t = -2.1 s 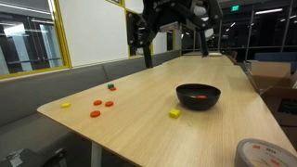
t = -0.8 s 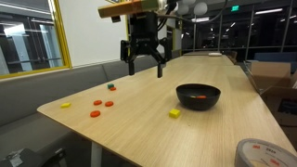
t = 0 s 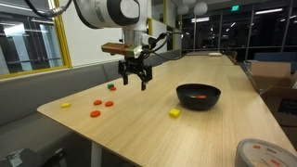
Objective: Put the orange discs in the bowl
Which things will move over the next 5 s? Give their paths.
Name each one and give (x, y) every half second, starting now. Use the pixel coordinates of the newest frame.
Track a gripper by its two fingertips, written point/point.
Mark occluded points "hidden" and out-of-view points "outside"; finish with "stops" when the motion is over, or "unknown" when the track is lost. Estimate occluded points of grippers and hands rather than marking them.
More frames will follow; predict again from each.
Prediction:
orange disc: (109, 104) (109, 104) (109, 104) (109, 104) (109, 104) (109, 104) (109, 104) (109, 104) (109, 104) (109, 104) (122, 97)
gripper: (143, 90)/(127, 85) (135, 92)/(122, 87) (119, 92)/(109, 87) (108, 98)/(103, 91) (107, 104)/(103, 96) (110, 108)/(106, 100) (112, 107)/(108, 99) (112, 107)/(108, 100) (112, 108)/(107, 100) (111, 108)/(109, 103) (117, 105)/(115, 101)

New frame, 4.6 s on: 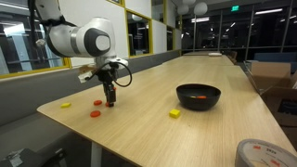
orange disc: (110, 104) (126, 95) (144, 84) (178, 73) (201, 76) (201, 88) (200, 96) stops
gripper: (111, 107)/(109, 103) (121, 103)/(118, 100) (147, 86)/(143, 83) (185, 73)/(179, 72) (208, 78)/(199, 76) (202, 82)/(189, 77) (175, 81)/(160, 77) (163, 78)/(146, 78) (156, 84)/(140, 86) (148, 84)/(134, 88) (132, 83)/(117, 86)

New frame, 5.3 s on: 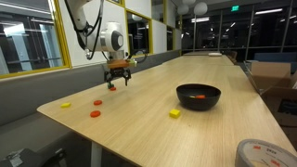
orange disc: (113, 89) (113, 89) (112, 89) (111, 89) (111, 89) (111, 89) (114, 88) (118, 87) (141, 79) (168, 72) (192, 81)
gripper: (126, 85)/(111, 88) (121, 88)/(106, 90) (116, 89)/(102, 91) (115, 88)/(101, 90) (116, 87)/(102, 90) (116, 87)/(102, 90) (114, 88)/(106, 90) (118, 87)/(112, 89) (140, 78)/(134, 80) (172, 70)/(165, 72) (198, 80)/(189, 81)

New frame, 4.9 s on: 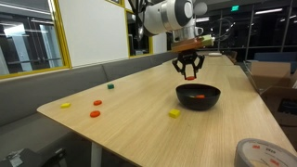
orange disc: (200, 96) (200, 96) (194, 96) (168, 93) (166, 93) stops
orange disc: (190, 78) (200, 95) (193, 96) (167, 94) (164, 94) stops
black bowl: (198, 96) (198, 96) (189, 96) (164, 93) (161, 93) stops
gripper: (195, 78)/(187, 80) (207, 87)/(195, 88) (191, 91)/(171, 91) (164, 86)/(146, 88) (152, 77)/(135, 80) (131, 82)/(113, 82) (127, 94)/(108, 96) (125, 92)/(106, 94) (118, 94)/(99, 97) (111, 95)/(92, 98) (109, 96)/(90, 98)

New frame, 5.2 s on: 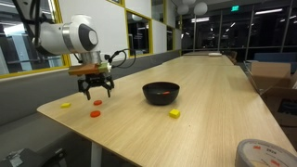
orange disc: (97, 103) (97, 103) (97, 103) (102, 99) (106, 94) (133, 76) (146, 83) (158, 92) (159, 93) stops
gripper: (109, 97)/(90, 99) (107, 99)/(88, 102) (105, 102)/(89, 104) (103, 102)/(94, 103) (111, 94)/(103, 95) (137, 75)/(130, 77) (159, 74)/(150, 76) (165, 76)/(148, 80) (147, 86)/(127, 90) (116, 107)/(93, 107) (108, 101)/(88, 100)

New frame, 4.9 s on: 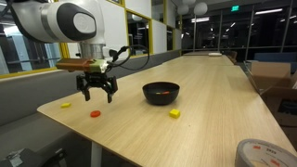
orange disc: (95, 114) (95, 114) (95, 114) (95, 114) (95, 114) (95, 114) (94, 114) (93, 114) (94, 114) (95, 113) (106, 106)
gripper: (109, 102)/(89, 100) (104, 105)/(85, 103) (103, 113)/(84, 111) (103, 115)/(86, 113) (104, 114)/(86, 112) (103, 114)/(88, 112) (100, 113)/(93, 112) (101, 113)/(93, 112) (101, 113)/(94, 112) (101, 113)/(94, 112) (112, 105)/(105, 104)

